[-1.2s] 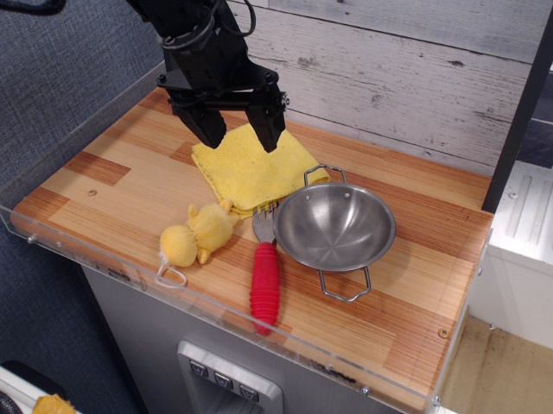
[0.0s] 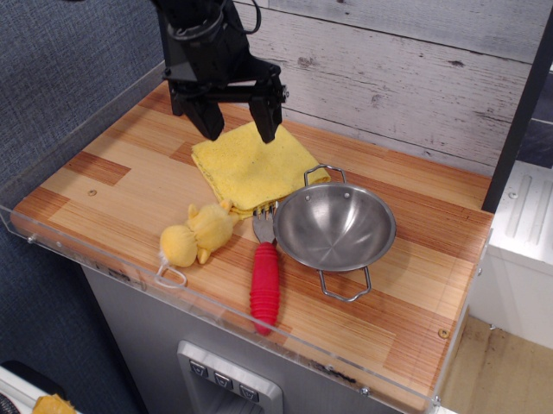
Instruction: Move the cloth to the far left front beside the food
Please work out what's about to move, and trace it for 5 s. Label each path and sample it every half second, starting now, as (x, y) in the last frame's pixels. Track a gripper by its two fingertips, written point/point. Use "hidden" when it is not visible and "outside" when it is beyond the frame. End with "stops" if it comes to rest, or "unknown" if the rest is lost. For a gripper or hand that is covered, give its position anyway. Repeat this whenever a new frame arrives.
yellow folded cloth: (257, 169) (257, 169) (257, 169) (257, 169) (255, 169) (240, 171) (201, 170) (156, 187) (125, 207) stops
yellow plush toy: (197, 235) (197, 235) (197, 235) (197, 235) (197, 235) (189, 238) (175, 241) (162, 249) (156, 257) (158, 258) (160, 259)
black robot gripper: (213, 140)/(268, 142) (222, 153)/(275, 158) (231, 166)/(282, 174) (234, 172)/(284, 180) (232, 173)/(283, 181) (216, 175)/(267, 182) (175, 175)/(226, 181) (129, 194)/(181, 201) (98, 217)/(151, 226) (95, 220)/(150, 226) (99, 197)/(157, 199)

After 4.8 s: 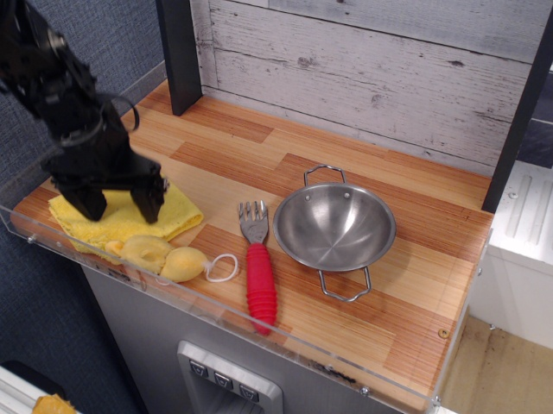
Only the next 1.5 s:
black robot gripper: (95, 220)/(152, 223) (103, 169)/(162, 171) (102, 145)/(163, 147) (100, 120)/(164, 124)

